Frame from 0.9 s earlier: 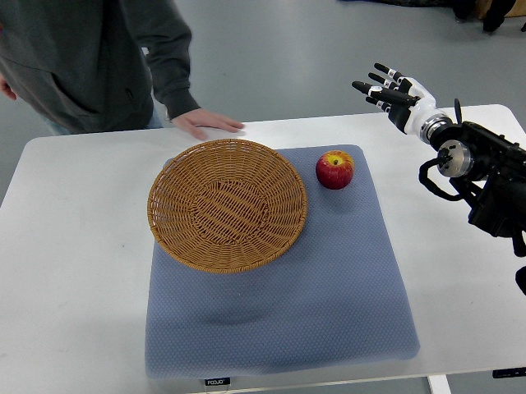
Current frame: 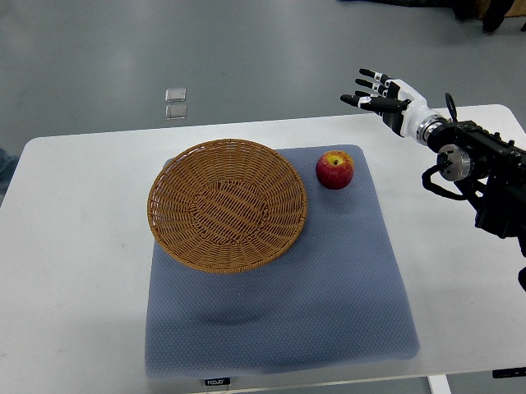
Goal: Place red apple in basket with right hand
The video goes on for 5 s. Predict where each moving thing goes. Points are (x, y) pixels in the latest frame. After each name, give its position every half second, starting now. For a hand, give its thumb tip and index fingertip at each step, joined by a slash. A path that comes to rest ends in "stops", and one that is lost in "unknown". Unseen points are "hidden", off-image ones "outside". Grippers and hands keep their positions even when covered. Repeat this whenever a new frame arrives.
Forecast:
red apple: (334, 170) (334, 170) (334, 170) (334, 170) (334, 169) (321, 149) (251, 157) (210, 218) (228, 209) stops
black and white robot hand: (342, 98)/(361, 71) (326, 144)/(326, 102) (330, 166)/(319, 121) (338, 181)/(318, 137) (342, 187)/(319, 149) (330, 168)/(308, 132) (266, 176)/(232, 140) (232, 231)/(188, 207) (245, 229)/(194, 197) (226, 164)/(191, 110) (302, 121)/(316, 87)

